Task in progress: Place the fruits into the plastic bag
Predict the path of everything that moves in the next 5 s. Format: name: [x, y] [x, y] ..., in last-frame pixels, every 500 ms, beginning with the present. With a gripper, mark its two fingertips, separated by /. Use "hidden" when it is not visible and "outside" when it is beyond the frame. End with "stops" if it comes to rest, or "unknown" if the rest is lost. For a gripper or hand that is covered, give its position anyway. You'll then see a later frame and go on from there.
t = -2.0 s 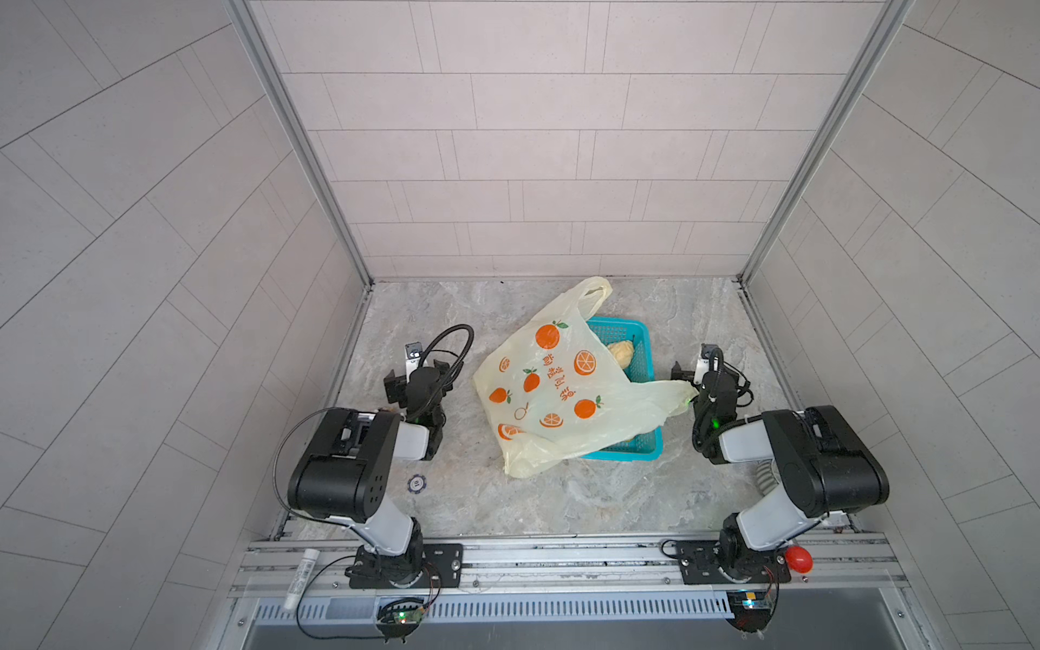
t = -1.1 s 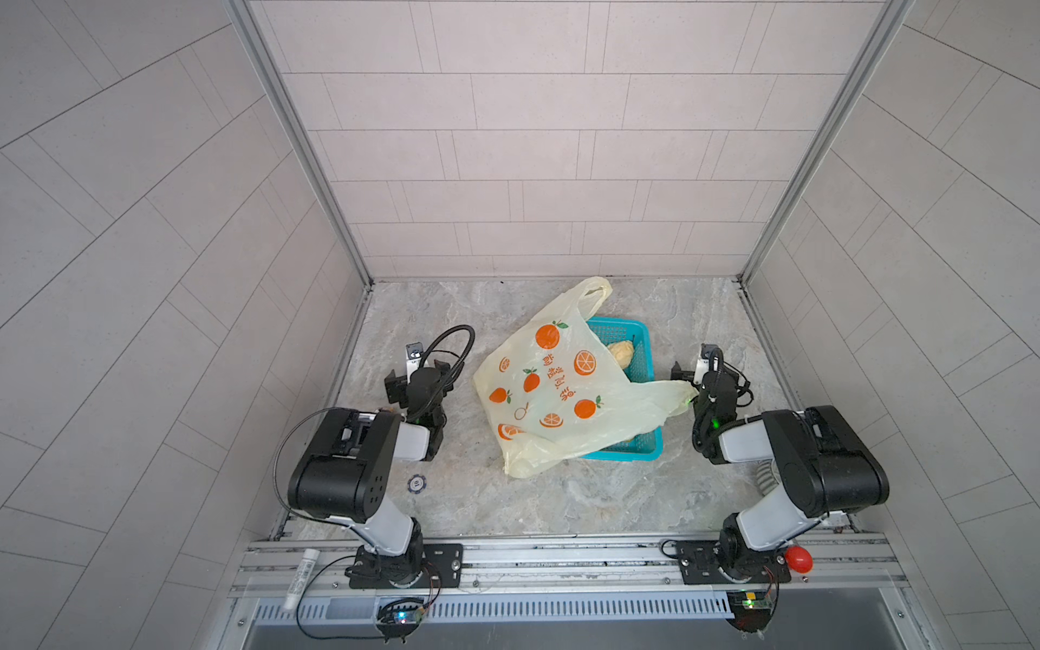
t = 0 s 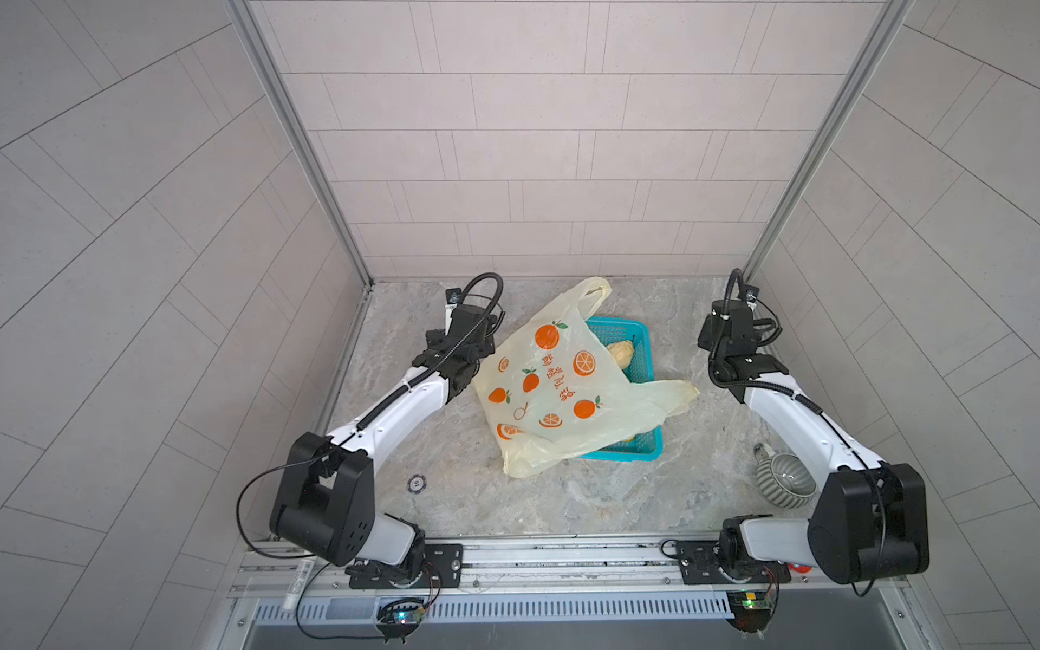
plastic bag with orange print: [564, 388] [565, 390] [564, 393] [560, 397] [556, 404] [554, 407] [544, 385] [531, 370] stops
left gripper: [470, 328]/[496, 336] [566, 340]/[582, 353] [602, 357]/[610, 364] [599, 361]/[603, 364] [589, 362]/[593, 365] [571, 363]/[573, 367] [534, 346]/[535, 350] [521, 322]/[521, 327] stops
right gripper: [700, 330]/[726, 325] [654, 367]/[659, 346] [636, 389]/[633, 366] [633, 389]/[629, 367] [638, 387]/[633, 363] [641, 384]/[634, 360] [632, 390]/[624, 367] [616, 406]/[609, 386] [600, 417]/[595, 398] [595, 421]/[591, 401] [601, 407]/[602, 389]

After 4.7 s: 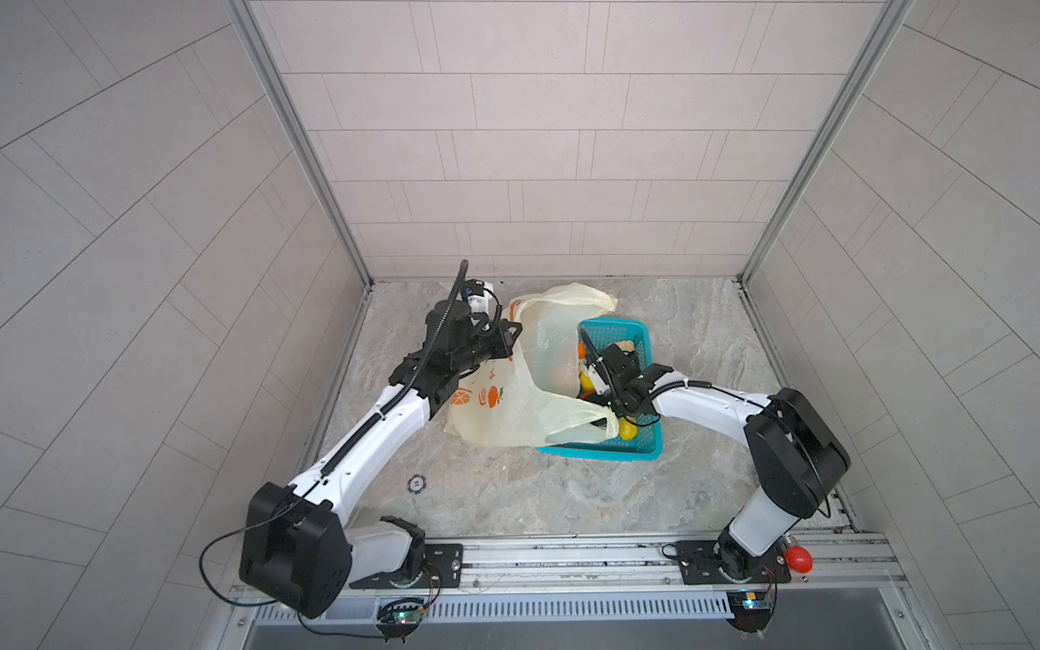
plastic bag with orange print: [530, 374] [530, 374] [522, 391] stops
red fruit: [596, 414] [613, 382] [554, 360] [532, 361] hidden hidden hidden hidden hidden hidden hidden
right gripper: [596, 421]/[593, 403] [605, 395]/[609, 377] [548, 372]/[555, 355] [526, 374]/[533, 357] [533, 395]/[531, 375] [565, 397]/[554, 374] [584, 404]/[585, 388] [600, 413]/[618, 405] [603, 420]/[630, 412] [606, 421]/[631, 414] [611, 409]/[635, 402]

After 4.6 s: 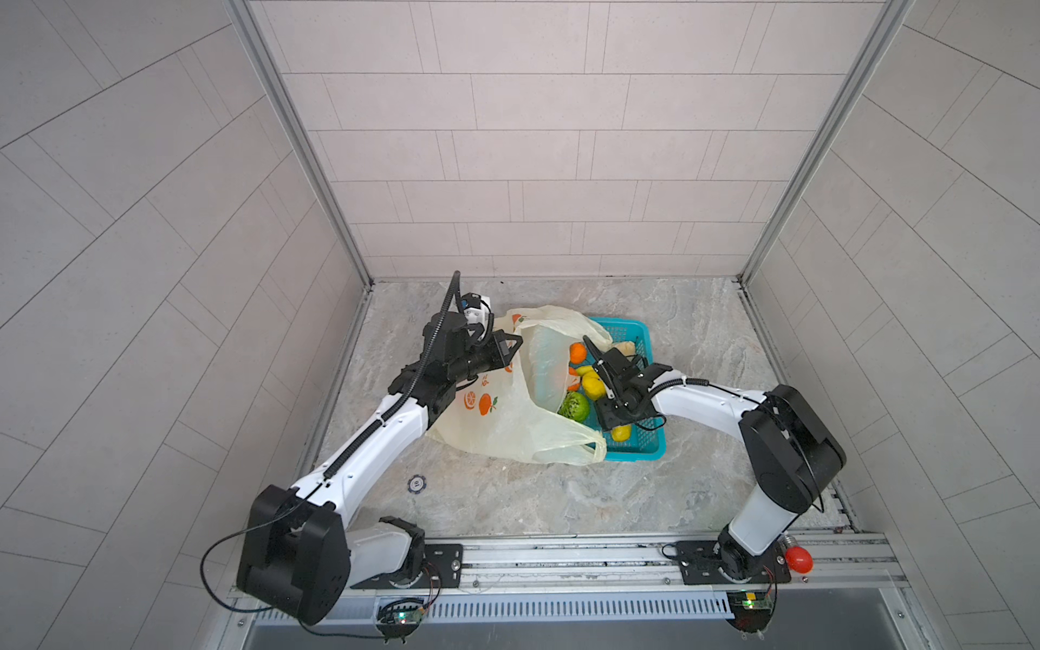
yellow-green mango: [619, 414] [625, 399] [632, 384] [603, 362] [553, 368] hidden hidden hidden hidden hidden hidden
right gripper: [606, 421]/[630, 414] [612, 406]/[636, 399] [619, 390]/[642, 384] [588, 370]/[613, 364] [543, 374]/[564, 366] [524, 384]/[543, 369] [531, 385]/[542, 364] [576, 389]/[572, 369] [586, 408]/[580, 389] [567, 415]/[570, 394] [565, 412]/[576, 395]

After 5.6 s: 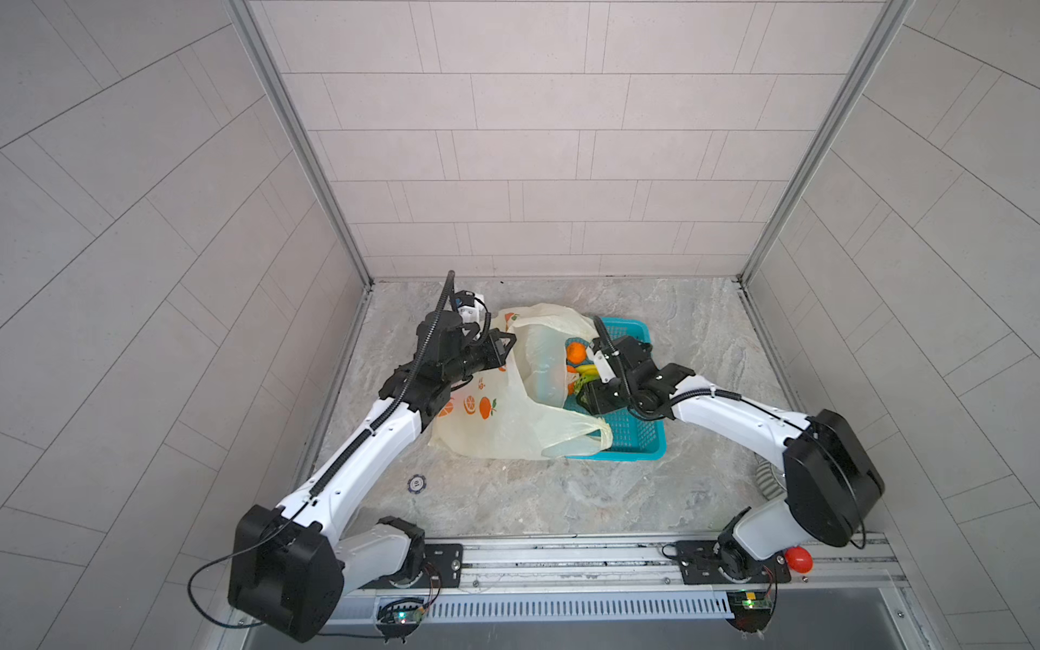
bumpy green fruit: [590, 387] [603, 364] [536, 383] hidden hidden hidden hidden hidden hidden hidden hidden
right gripper: [577, 398]/[593, 382] [587, 374]/[608, 362] [526, 396]/[541, 382] [522, 407]/[533, 392] [537, 408]/[538, 387] [573, 406]/[562, 386] [616, 392]/[608, 370] [598, 392]/[594, 372] [586, 391]/[593, 373] [582, 390]/[599, 374] [587, 381]/[605, 369]

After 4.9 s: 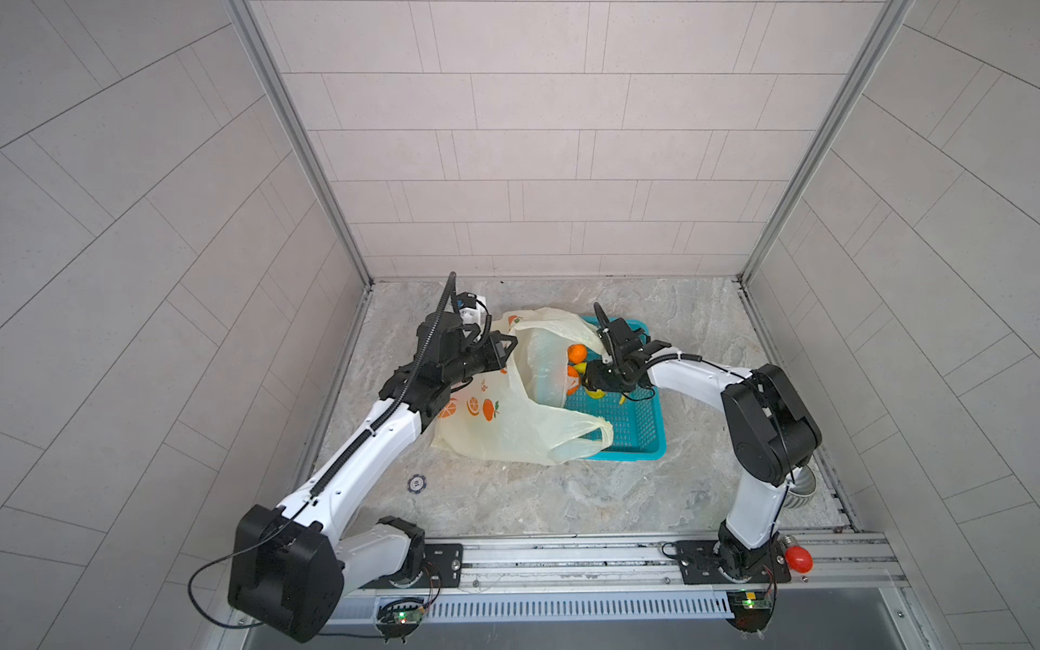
round yellow fruit: [595, 383] [616, 348] [598, 335] [533, 375] hidden hidden hidden hidden hidden hidden hidden
right gripper: [583, 388]/[601, 375] [603, 353]/[619, 341] [582, 338]/[608, 331] [523, 385]/[530, 367] [526, 396]/[520, 372] [540, 395]/[529, 375] [584, 385]/[572, 363] [622, 377]/[612, 354] [616, 383]/[613, 364] [600, 385]/[604, 365] [601, 390]/[609, 372]

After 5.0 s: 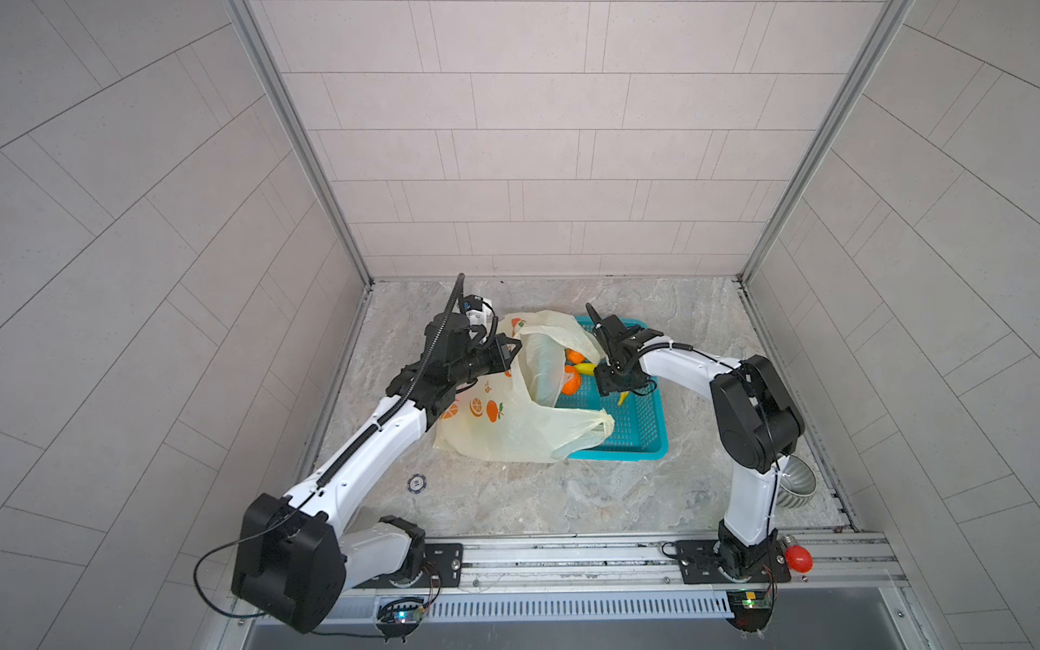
yellow banana: [605, 377] [596, 380] [601, 364] [653, 331] [577, 353] [553, 354] [524, 359] hidden hidden [520, 390] [520, 390]
right gripper: [601, 390]/[609, 372] [601, 395]/[609, 387] [609, 380]/[618, 374] [655, 357]/[668, 353] [585, 372]/[595, 366] [561, 372]/[570, 364] [528, 372]/[538, 364] [521, 384]/[522, 367] [543, 391]/[536, 370] [587, 386]/[579, 366] [583, 396]/[580, 380]

